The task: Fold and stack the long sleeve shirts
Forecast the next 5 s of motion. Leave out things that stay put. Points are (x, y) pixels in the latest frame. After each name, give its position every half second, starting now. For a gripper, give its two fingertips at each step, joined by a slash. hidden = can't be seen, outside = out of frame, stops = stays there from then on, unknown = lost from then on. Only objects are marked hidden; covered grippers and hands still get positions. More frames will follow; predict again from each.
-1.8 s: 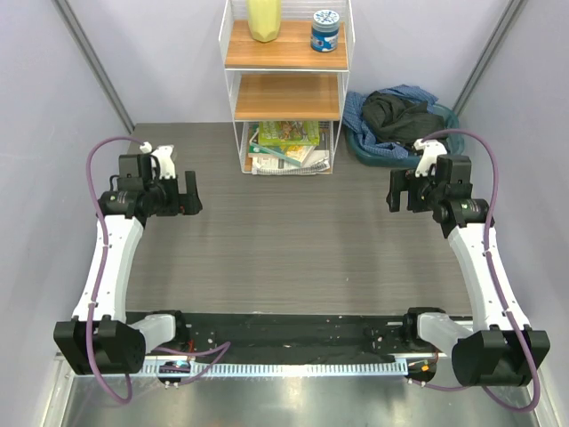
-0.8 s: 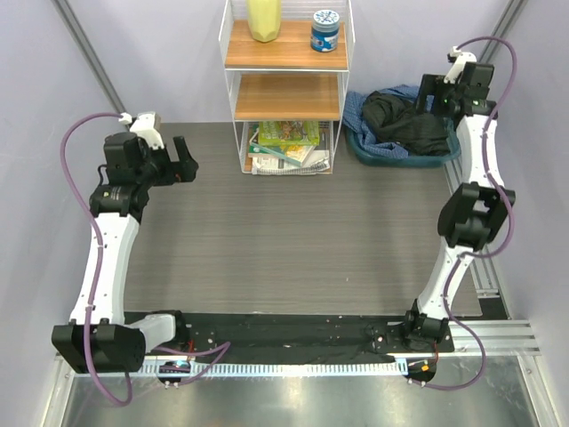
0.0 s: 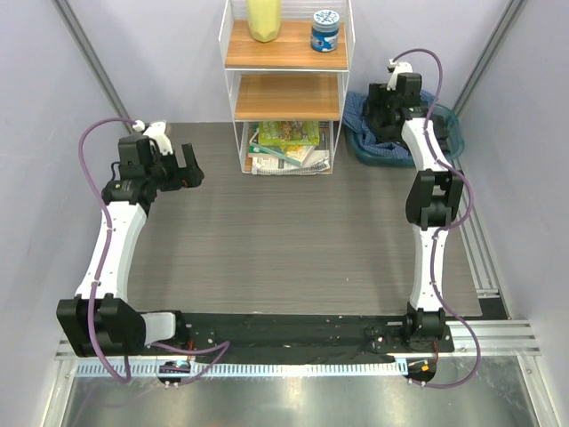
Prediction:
dark pinstriped long sleeve shirt: (405, 122) (403, 118) (404, 62) (379, 121) (360, 182) (391, 214) (392, 215) (368, 225) (329, 240) (310, 242) (300, 244)
robot's left gripper: (173, 177)/(202, 174) (174, 178)/(203, 174) (166, 171)/(196, 164) (165, 168)/(195, 161) (190, 173)/(217, 178) (258, 208)/(277, 226) (329, 191)/(341, 214) (330, 215)/(334, 225) (239, 244)/(240, 246) (220, 230)/(227, 249) (221, 241)/(231, 260)
robot's right gripper: (369, 109)/(396, 108) (398, 99)/(398, 99) (447, 7)/(447, 7) (355, 36)/(355, 36) (404, 130)/(428, 131) (397, 189)/(430, 183) (396, 208)/(422, 201) (409, 218)/(437, 211) (396, 242)/(417, 233) (362, 267)/(372, 246) (326, 280)/(328, 266)

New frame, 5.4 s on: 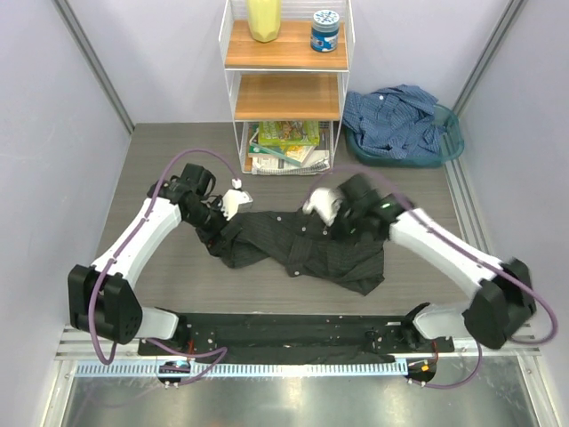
dark pinstriped long sleeve shirt: (300, 244) (300, 244) (302, 243) (306, 242) (318, 246) (320, 246) (320, 246) (319, 239) (307, 206) (294, 217) (307, 249)
robot's left gripper: (221, 237)/(232, 255) (233, 222)/(247, 239) (220, 226)/(239, 242) (230, 222)/(245, 240) (238, 230)/(248, 248) (234, 234)/(242, 252) (219, 210)/(233, 229) (225, 214)/(237, 226) (222, 184)/(222, 184) (193, 255)/(203, 284) (215, 212)/(229, 233)
robot's right gripper: (338, 239)/(338, 239) (341, 252)/(351, 228) (312, 269)/(314, 262) (382, 215)/(382, 215) (429, 278)/(444, 269) (391, 235)/(409, 223) (359, 233)/(377, 222) (364, 225)/(374, 221) (371, 163)/(371, 163) (399, 271)/(408, 241) (378, 232)/(394, 218)

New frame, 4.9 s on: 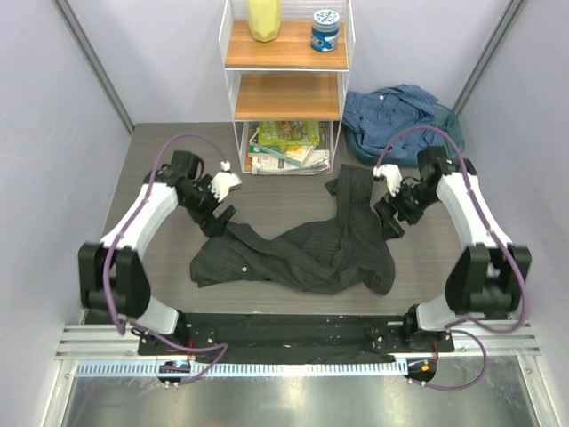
dark pinstriped long sleeve shirt: (307, 249) (307, 248) (308, 247) (307, 259) (307, 278) (307, 278) (307, 276) (308, 270) (311, 271) (307, 276) (306, 278)
robot's left gripper: (210, 213)/(224, 234) (229, 217)/(242, 237) (225, 214)/(240, 232) (219, 203)/(236, 223) (238, 234)/(241, 243) (234, 236)/(236, 259) (249, 227)/(251, 251) (253, 205)/(253, 205) (228, 299)/(225, 306) (228, 240)/(234, 264) (292, 230)/(292, 253)
robot's right gripper: (383, 238)/(398, 220) (359, 190)/(381, 188) (358, 172)/(358, 172) (379, 270)/(388, 231) (363, 221)/(380, 202) (357, 220)/(375, 207) (339, 230)/(354, 216) (360, 212)/(360, 212) (373, 202)/(373, 202) (371, 210)/(386, 198) (364, 218)/(378, 207)

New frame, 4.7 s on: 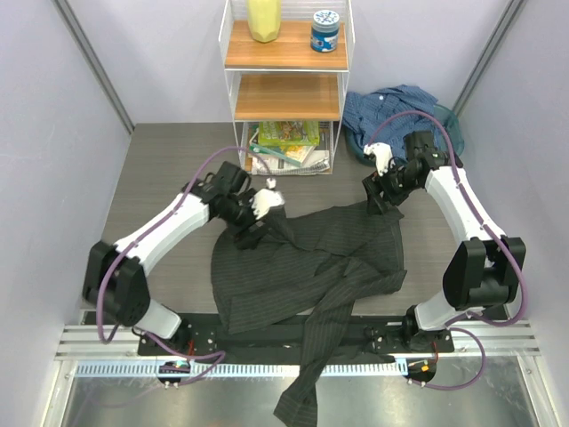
dark pinstriped long sleeve shirt: (306, 278) (306, 278) (306, 276) (306, 275) (306, 277) (301, 279) (295, 279) (289, 282) (285, 288) (285, 288) (288, 284)
robot's left gripper: (249, 225)/(257, 248) (296, 235)/(293, 255) (296, 228)/(296, 228) (290, 182)/(290, 182) (277, 213)/(277, 213) (238, 186)/(238, 186) (204, 213)/(204, 213) (209, 196)/(209, 196) (209, 198)/(209, 198) (210, 207)/(210, 207) (210, 208)/(210, 208)
robot's right gripper: (369, 212)/(383, 200) (364, 219)/(378, 207) (364, 220)/(379, 207) (357, 198)/(372, 184) (337, 217)/(346, 204) (347, 208)/(357, 196) (368, 221)/(379, 216) (345, 221)/(345, 221) (320, 262)/(329, 245) (314, 233)/(320, 225) (297, 267)/(303, 252)

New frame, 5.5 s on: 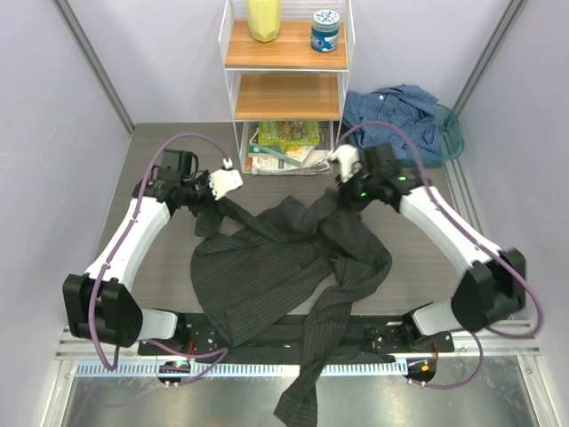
dark pinstriped long sleeve shirt: (291, 279) (302, 275) (304, 271) stops
robot's left gripper: (213, 202)/(213, 202) (250, 178)/(250, 178) (267, 143)/(267, 143) (270, 143)/(270, 143) (315, 223)/(314, 245) (222, 218)/(231, 236) (226, 207)/(233, 221) (232, 221)/(236, 234) (226, 230)/(226, 230) (212, 209)/(212, 209) (208, 236)/(209, 239)
robot's right gripper: (339, 206)/(339, 206) (384, 236)/(408, 223) (335, 207)/(352, 188) (311, 197)/(322, 184) (341, 166)/(341, 166) (346, 175)/(346, 175) (346, 183)/(346, 183) (347, 183)/(347, 183) (352, 183)/(352, 183) (356, 182)/(356, 182) (353, 186)/(353, 186)

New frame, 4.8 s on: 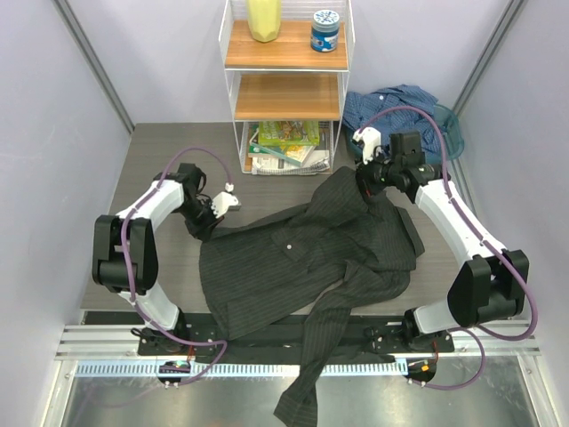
dark pinstriped long sleeve shirt: (308, 269) (307, 268) (307, 268) (304, 266) (292, 257) (292, 257) (297, 243) (309, 212) (362, 205) (313, 244) (290, 290)
robot's left gripper: (208, 240)/(208, 240) (206, 222)/(212, 235) (210, 205)/(216, 221) (208, 217)/(208, 217) (196, 199)/(196, 199) (197, 202)/(197, 202) (196, 202)/(196, 202) (191, 152)/(191, 152) (142, 150)/(142, 150) (164, 138)/(164, 138) (187, 177)/(203, 187)
robot's right gripper: (354, 185)/(354, 185) (352, 186)/(352, 186) (352, 185)/(352, 185) (354, 185)/(354, 185) (348, 187)/(354, 182) (343, 208)/(361, 200) (340, 193)/(340, 193) (403, 117)/(403, 117) (525, 124)/(525, 124) (498, 109)/(498, 109) (363, 160)/(384, 145)

